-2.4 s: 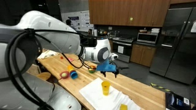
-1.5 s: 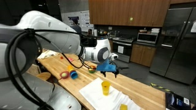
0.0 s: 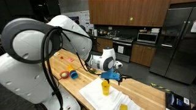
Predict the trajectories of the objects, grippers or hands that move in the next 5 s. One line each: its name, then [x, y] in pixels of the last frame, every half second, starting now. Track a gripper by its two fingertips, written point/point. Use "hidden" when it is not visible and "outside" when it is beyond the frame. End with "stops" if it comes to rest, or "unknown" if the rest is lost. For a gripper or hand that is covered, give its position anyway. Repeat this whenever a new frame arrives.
yellow plastic cup: [106, 88] [106, 88] [106, 88] [106, 88] [106, 89] [109, 88] [116, 89] [125, 92] [134, 94] [140, 102] hidden
gripper: [119, 85]/[109, 83] [117, 87]/[108, 84] [114, 87]/[107, 84] [112, 87]/[110, 86] [111, 86]/[111, 86] [112, 87]/[112, 87] [120, 81]/[120, 81] [132, 85]/[131, 84] [139, 92]/[138, 92] [145, 98]/[144, 98] outside

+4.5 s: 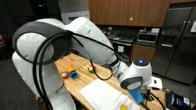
gripper: [145, 99]/[145, 98] outside outside outside outside outside outside outside/[138, 109] outside/[132, 100] [125, 97]/[117, 91] [109, 87]/[103, 83]

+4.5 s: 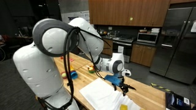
gripper: [124, 96]/[116, 91] [108, 86]/[102, 82] [104, 80]/[98, 76] [104, 80]/[98, 76] [96, 79]/[90, 75] [92, 77]/[85, 73] [92, 76]/[85, 73] [94, 73]/[87, 72] [97, 71]/[90, 70] [99, 72]/[93, 71] [98, 70]/[92, 69]

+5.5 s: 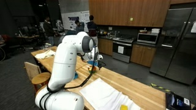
green and orange bowl with toys: [92, 69] [92, 70] [92, 70] [92, 70] [96, 72] [101, 73] [106, 73] [114, 79] [123, 87] [130, 93] hidden
gripper: [99, 70]/[94, 68] [99, 71]/[95, 68] [97, 72]/[93, 70] [95, 73]/[94, 72] [98, 72]/[98, 72] [103, 73]/[103, 73] [109, 74]/[109, 74] [115, 81]/[115, 81] [123, 92]/[122, 91] [132, 99]/[132, 98] [134, 100]/[134, 99]

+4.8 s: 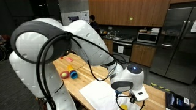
green and orange bowl with toys: hidden hidden [131, 100] [133, 103] stops
gripper: [134, 100]/[135, 99] [132, 101]/[132, 100] [130, 105]/[130, 104] [130, 105]/[131, 104] [130, 105]/[131, 102] [128, 107]/[131, 101] [120, 97]/[121, 90] [115, 91]/[115, 85] [115, 91]/[115, 85] [116, 93]/[115, 86] [116, 97]/[111, 90]

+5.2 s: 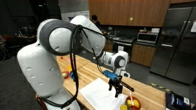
gripper: [116, 97]/[110, 91] [115, 97]/[109, 92] [113, 97]/[106, 92] [102, 90]/[94, 88] [100, 84]/[92, 84] [100, 85]/[92, 84] [98, 85]/[90, 85] [91, 81]/[84, 81] [90, 80]/[83, 81] [90, 80]/[83, 81] [85, 79]/[78, 79]

